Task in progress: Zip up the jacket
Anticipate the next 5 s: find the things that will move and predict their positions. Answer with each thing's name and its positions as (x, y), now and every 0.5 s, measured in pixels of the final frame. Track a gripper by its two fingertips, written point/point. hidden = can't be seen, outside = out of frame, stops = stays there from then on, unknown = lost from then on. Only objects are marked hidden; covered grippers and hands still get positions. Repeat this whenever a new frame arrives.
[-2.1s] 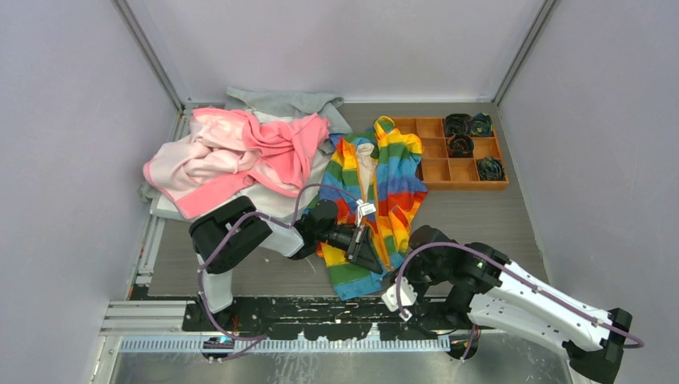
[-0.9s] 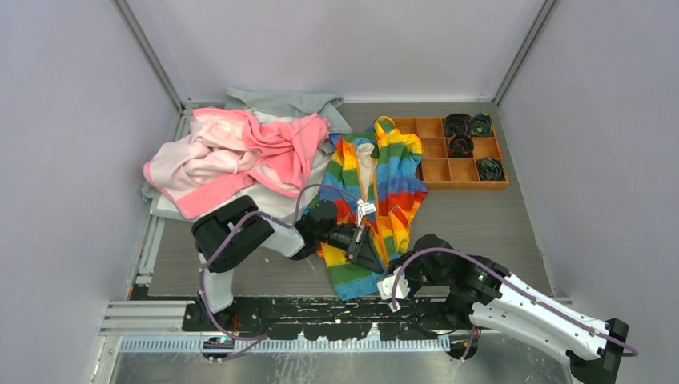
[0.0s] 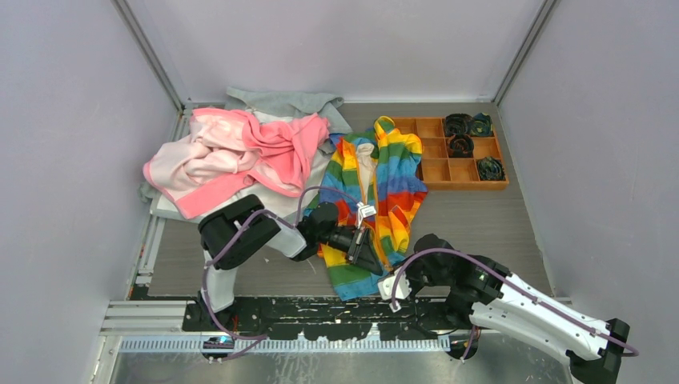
robot's right gripper: (393, 268)/(393, 267) (394, 270)/(392, 265) (396, 277)/(391, 263) (390, 267)/(394, 246) (382, 263)/(388, 248) (387, 261)/(392, 248) (384, 259)/(388, 249) (380, 252)/(380, 252) (385, 246)/(385, 246) stops

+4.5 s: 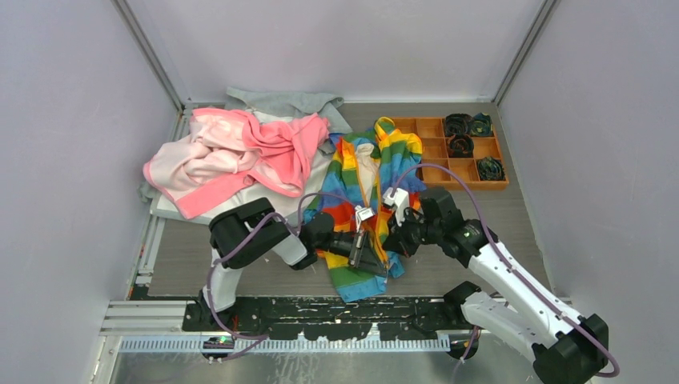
robot's left gripper: (387, 276)/(387, 276) (384, 278)/(384, 278) (386, 277)/(386, 277) (380, 285)/(380, 285) (372, 293)/(373, 293) stops
robot's right gripper: (383, 245)/(383, 245) (383, 246)/(383, 246) (379, 246)/(379, 246) (387, 250)/(389, 242) (395, 272)/(393, 251) (395, 303)/(385, 287) (382, 300)/(373, 288) (380, 299)/(373, 290) (381, 299)/(375, 292) (380, 298)/(377, 294) (385, 297)/(383, 295)

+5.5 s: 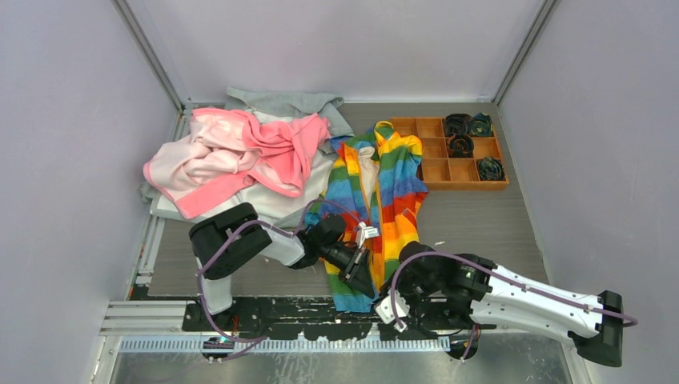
robot's left gripper: (374, 297)/(374, 297) (374, 298)/(374, 298) (375, 297)/(375, 297) (376, 296)/(376, 296) (377, 295)/(378, 295) (379, 294)/(380, 294) (381, 293)/(381, 293) (384, 291)/(384, 291) (385, 290)/(386, 290) (383, 294)/(383, 294) (383, 295)/(383, 295)
robot's right gripper: (386, 299)/(380, 290) (386, 304)/(379, 296) (384, 306)/(379, 300) (389, 304)/(384, 298) (393, 298)/(387, 291) (395, 296)/(388, 287) (393, 293)/(387, 280) (403, 295)/(395, 274) (396, 279)/(394, 256) (396, 242)/(404, 227) (402, 256)/(406, 240)

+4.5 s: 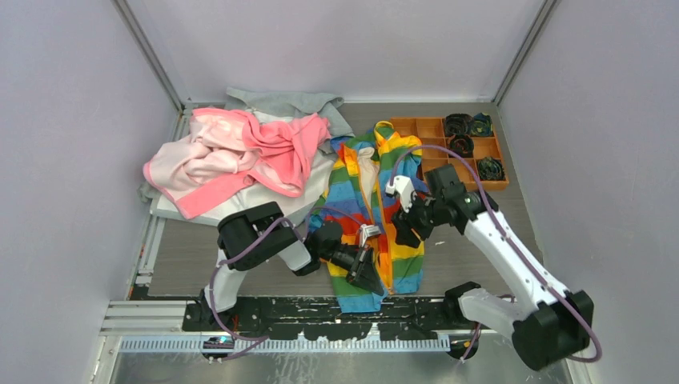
rainbow striped jacket: (371, 214) (371, 214) (371, 214) (371, 207) (370, 195) stops
robot's left gripper: (383, 294)/(383, 294) (383, 295)/(383, 295) (383, 296)/(383, 296) (387, 288)/(388, 288) (385, 257)/(386, 257) stops
robot's right gripper: (396, 242)/(404, 227) (402, 257)/(407, 240) (397, 226)/(414, 207) (398, 210)/(399, 210) (380, 170)/(380, 170) (399, 177)/(413, 166) (391, 232)/(401, 222) (395, 236)/(402, 229) (393, 234)/(393, 234) stops

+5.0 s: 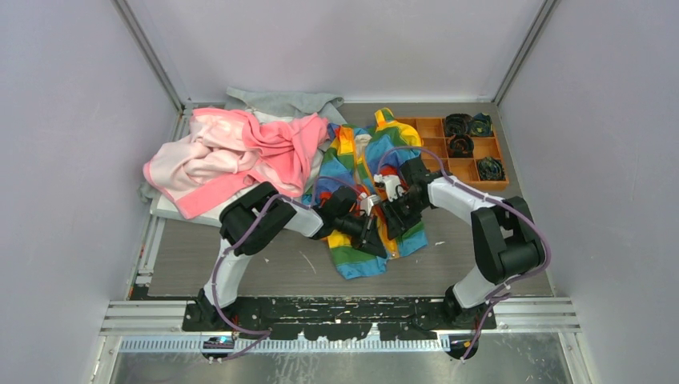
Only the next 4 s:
robot's left gripper: (386, 256)/(386, 256) (387, 255)/(388, 255) (390, 253)/(390, 253) (386, 255)/(386, 255) (373, 258)/(373, 258) (351, 262)/(359, 263) (343, 234)/(354, 237) (372, 241)/(386, 245) (365, 245)/(383, 248)
robot's right gripper: (389, 238)/(397, 233) (392, 235)/(392, 235) (388, 230)/(388, 230) (388, 226)/(389, 225) (390, 231)/(397, 224) (394, 230)/(400, 222) (396, 227)/(403, 217) (403, 217)/(412, 209) (402, 217)/(412, 209)

